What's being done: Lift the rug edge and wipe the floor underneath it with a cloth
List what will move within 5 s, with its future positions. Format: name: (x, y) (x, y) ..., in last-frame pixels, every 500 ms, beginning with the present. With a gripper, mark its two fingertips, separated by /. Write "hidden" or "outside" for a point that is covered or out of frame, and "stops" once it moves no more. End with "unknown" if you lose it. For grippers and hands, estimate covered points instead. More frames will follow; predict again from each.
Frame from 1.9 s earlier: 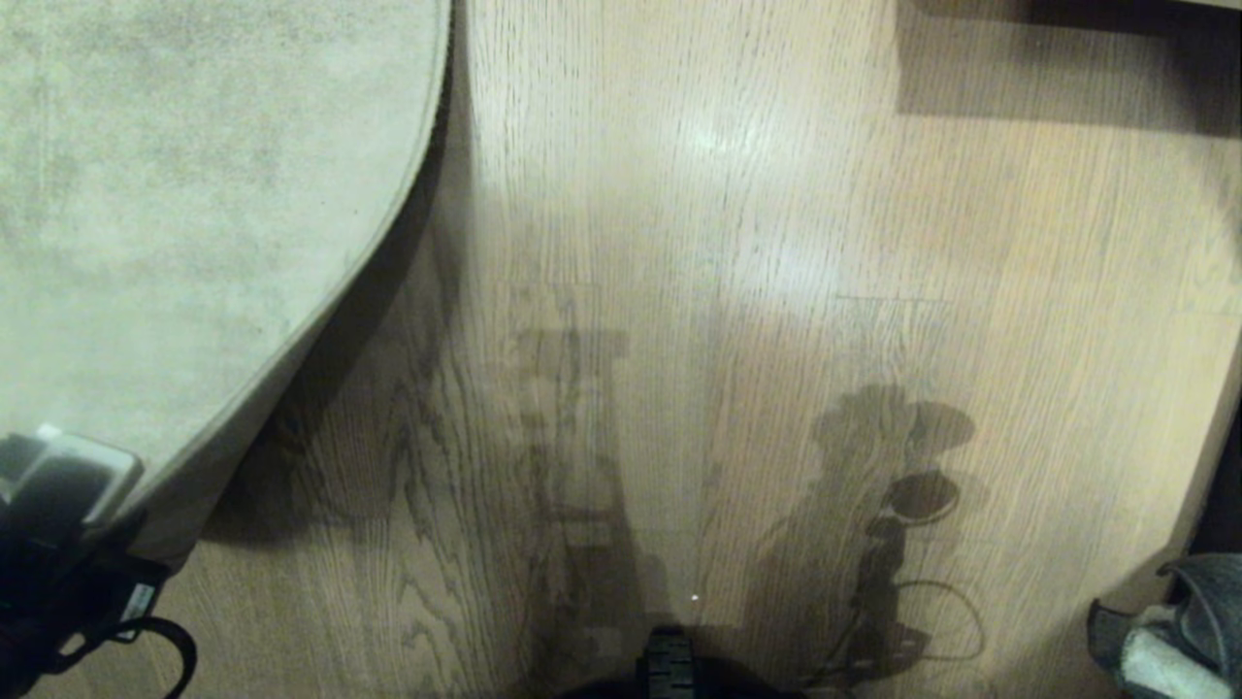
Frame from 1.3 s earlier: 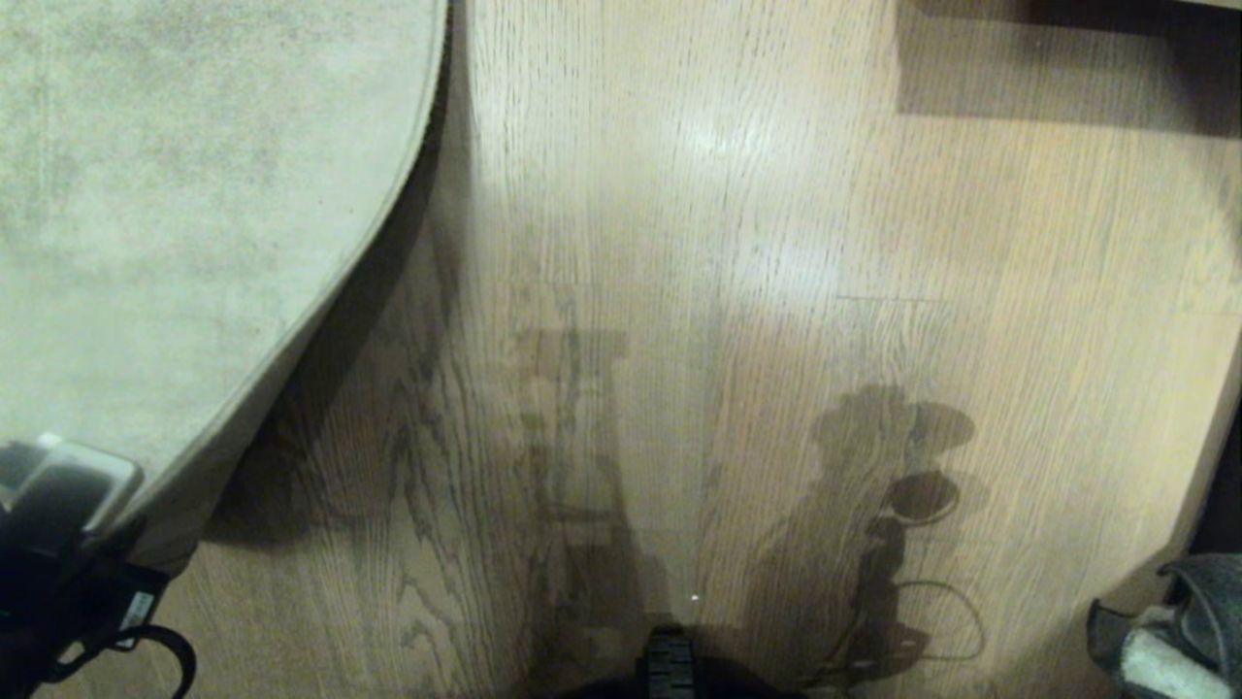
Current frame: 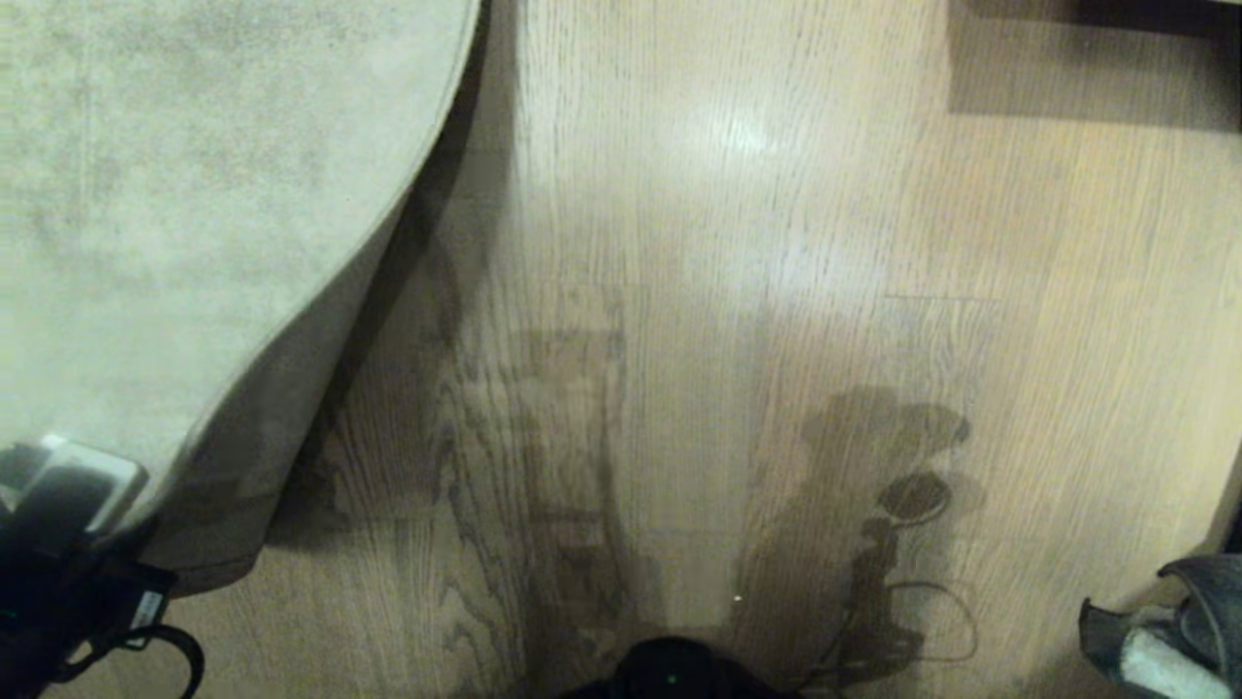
light grey rug: (202, 247) (214, 272) (219, 274) (236, 252) (221, 241) stops
dark grey and white cloth: (1174, 633) (1178, 633) (1178, 633) (1178, 633) (1178, 633) (1178, 633) (1178, 633) (1178, 632) (1179, 617) (1157, 519) (1065, 422)
robot's left gripper: (163, 539)/(175, 542) (160, 541)/(172, 544) (173, 535)/(185, 538) (172, 437)/(183, 442) (87, 380)/(100, 385) (57, 382)/(71, 387) (60, 390)/(73, 394) (57, 391)/(71, 395) (62, 401)/(76, 405) stops
robot's right gripper: outside outside outside outside outside outside outside outside outside outside (1155, 437)/(1157, 436)

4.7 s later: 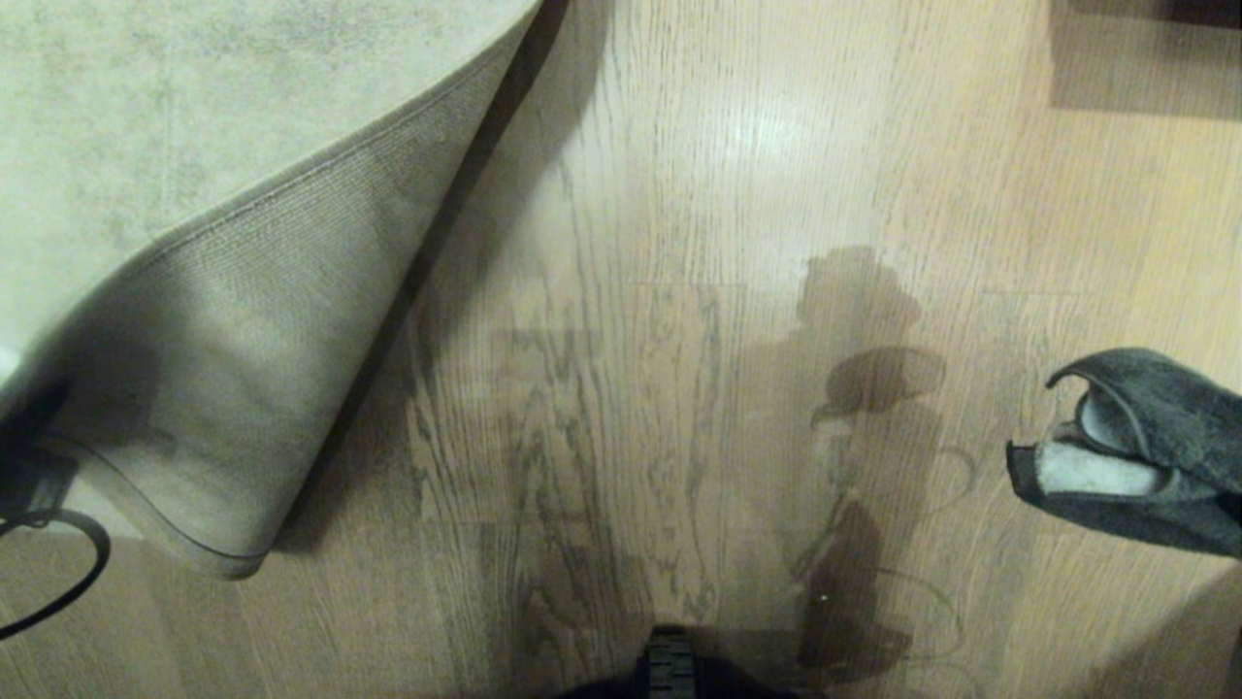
dark grey and white cloth: (1139, 452) (993, 397) (757, 357) (532, 369) (444, 429) (364, 483) (392, 441) (456, 386) (497, 346) (529, 315) (466, 382)
robot's left gripper: (65, 404)/(79, 408) (68, 407)/(82, 412) (68, 408)/(82, 413) (70, 411)/(83, 415) (72, 417)/(85, 421) (73, 429)/(87, 433) (75, 438)/(89, 442) (80, 447)/(93, 451) stops
robot's right gripper: outside (1057, 413)/(1059, 411) (796, 367)/(799, 365) (543, 401)/(547, 399) (425, 484)/(429, 481) (363, 532)/(368, 529) (386, 479)/(390, 477) (461, 405)/(464, 404) (511, 340)/(514, 340) (546, 304)/(549, 303) (468, 419)/(471, 417)

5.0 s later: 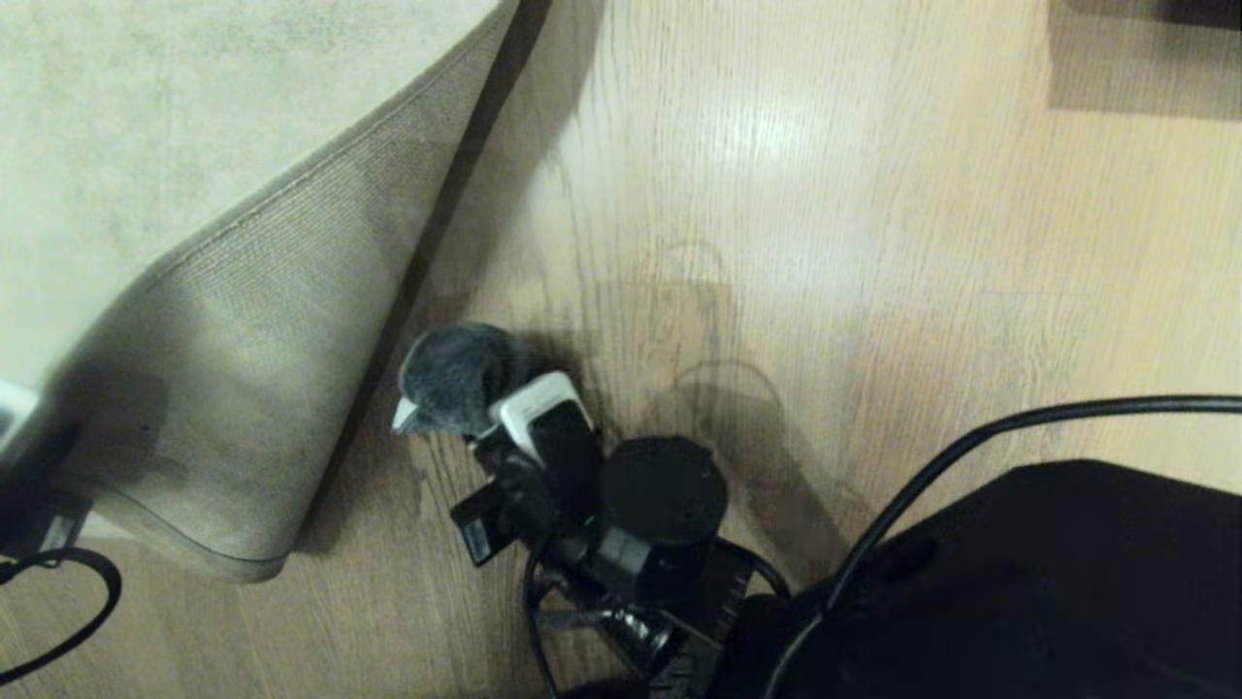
dark grey and white cloth: (466, 382) (436, 464) (414, 531) (452, 510) (487, 456) (514, 338) (542, 284) (519, 374) (485, 503) (465, 608) (452, 578)
robot's left gripper: (80, 448)/(93, 452) (82, 470)/(95, 474) (85, 479)/(98, 483) (88, 481)/(101, 484) (94, 485)/(107, 488) (93, 484)/(105, 488) (92, 484)/(105, 488) (93, 485)/(105, 488) (95, 488)/(107, 491) (102, 505)/(114, 508) (106, 513)/(118, 517)
robot's right gripper: (468, 419)/(471, 417) (410, 536)/(414, 533) (395, 582)/(398, 580) (441, 551)/(443, 549) (501, 440)/(503, 438) (525, 329)/(528, 328) (559, 276)/(562, 276) (537, 400)/(541, 397) (483, 541)/(487, 538) (456, 672)/(459, 669) (429, 633)/(432, 630)

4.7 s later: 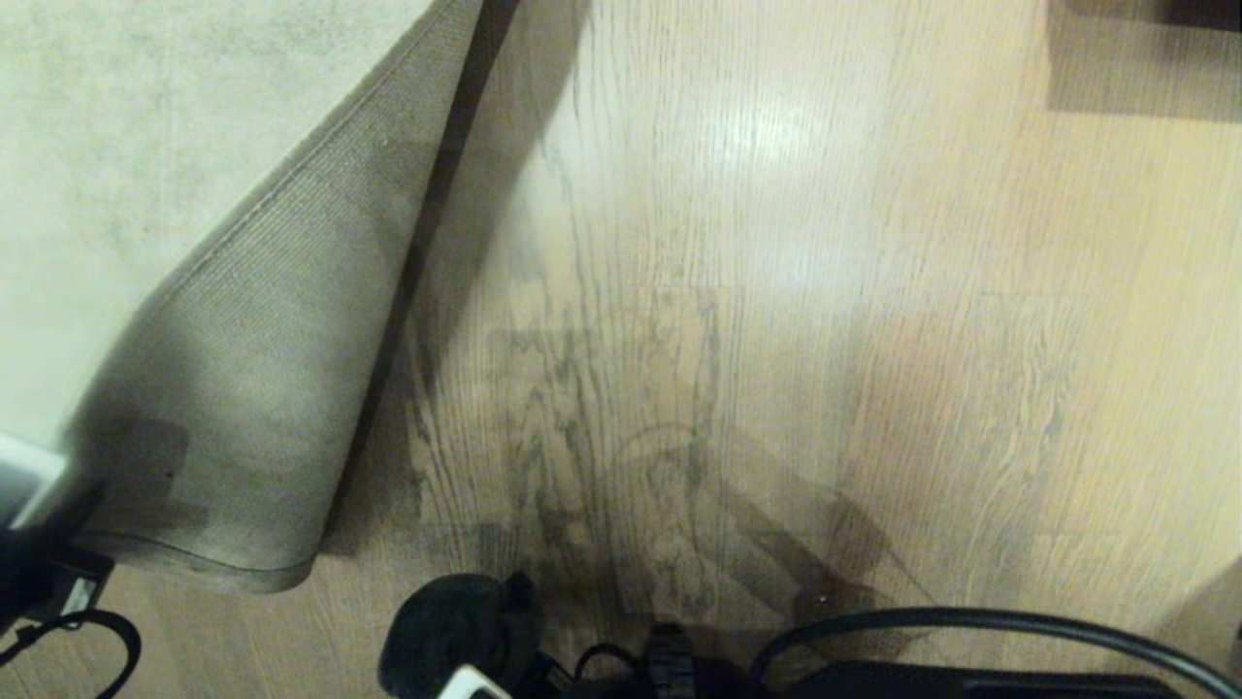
dark grey and white cloth: (460, 639) (451, 546) (501, 428) (552, 333) (603, 336) (539, 416) (490, 460) (525, 418) (613, 321) (702, 224) (879, 219)
robot's right gripper: (447, 686)/(449, 682) (438, 581)/(440, 579) (499, 440)/(502, 438) (559, 338)/(562, 337) (629, 342)/(632, 340) (544, 449)/(547, 447) (463, 533)/(466, 530) (526, 413)/(529, 412) (602, 290)/(604, 289) (716, 183)/(719, 182) (921, 182)/(924, 182)

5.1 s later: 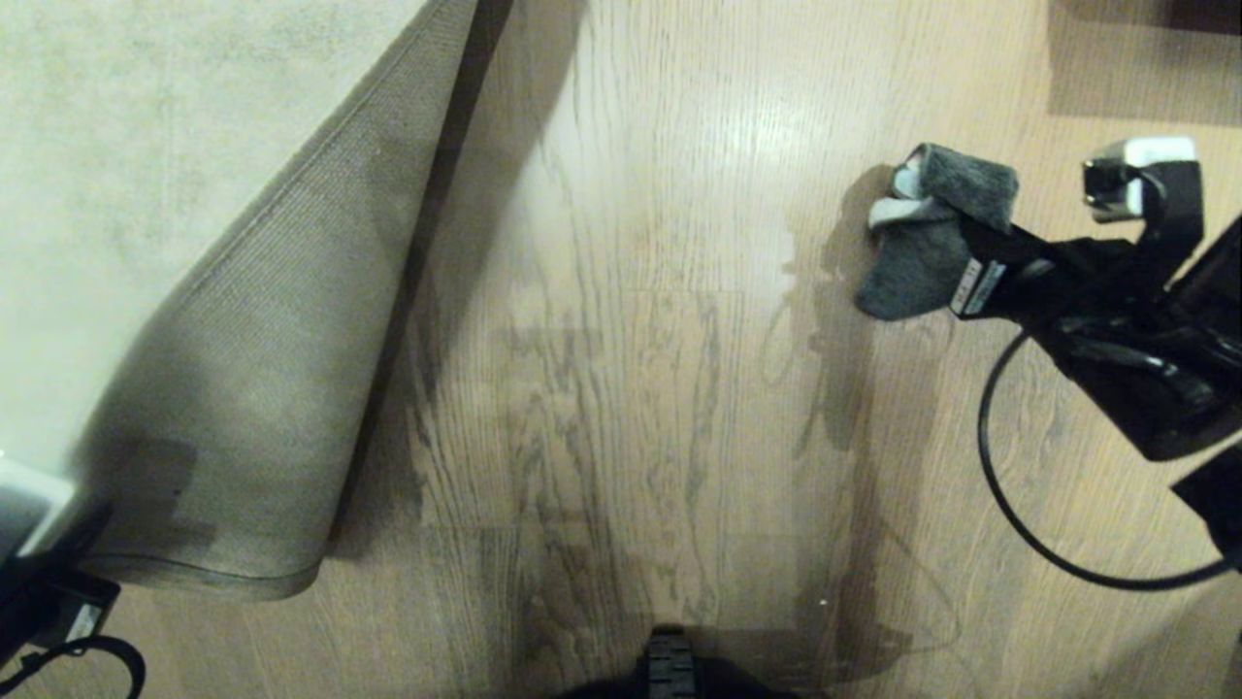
light grey rug: (206, 272) (206, 274) (206, 274) (205, 275) (204, 276) (204, 277) (204, 278) (204, 278) (205, 279) (249, 277) (306, 278)
dark grey and white cloth: (937, 229) (1155, 347) (1178, 467) (1179, 584) (1175, 640) stops
robot's left gripper: (110, 531)/(123, 535) (119, 535)/(131, 539) (122, 537)/(134, 541) (123, 544)/(135, 548) (124, 548)/(136, 551) (125, 549)/(137, 553) (127, 551)/(139, 555) (127, 552)/(139, 556) (124, 556)/(136, 560) (116, 547)/(160, 562) (78, 508)/(191, 537)
robot's right gripper: (983, 213)/(986, 213) outside outside outside outside stops

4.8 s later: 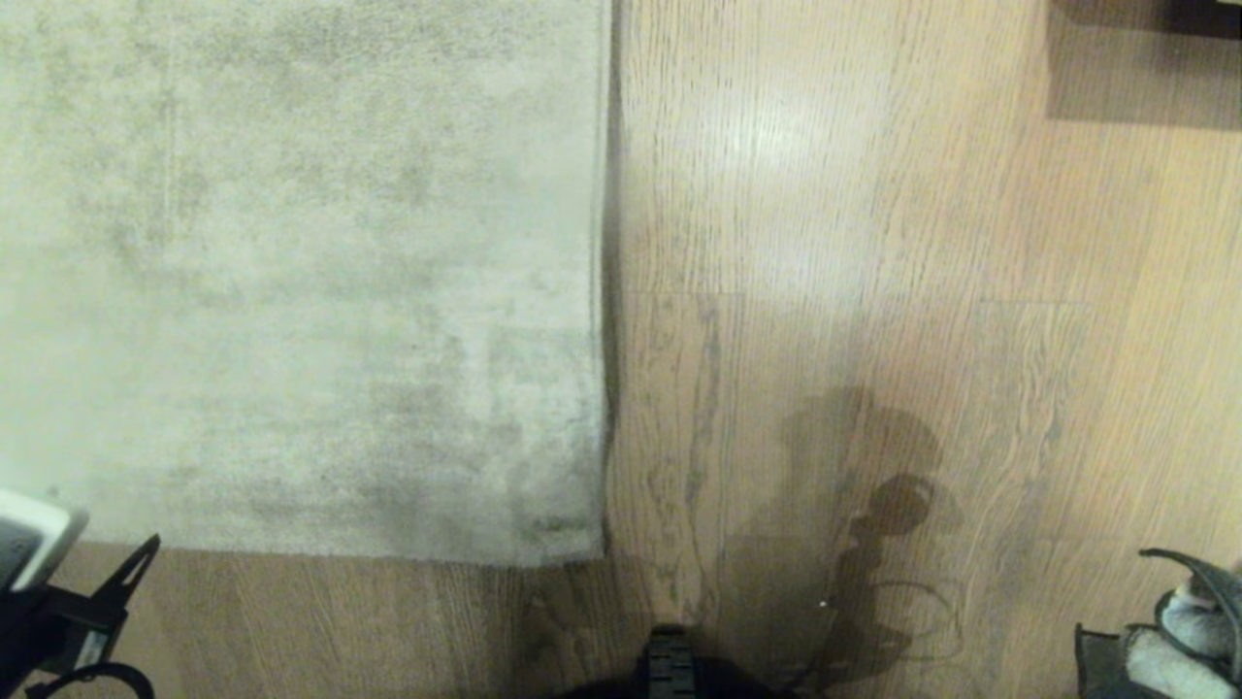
robot's left gripper: (90, 530)/(181, 557) (79, 496)/(211, 525) (180, 510)/(270, 537) (305, 646)/(308, 647) (353, 630)/(355, 632) (486, 560)/(487, 562) (531, 569)/(532, 571) (530, 531)/(530, 533) (528, 518)/(528, 520) (484, 472)/(486, 474) (328, 518)/(331, 520)

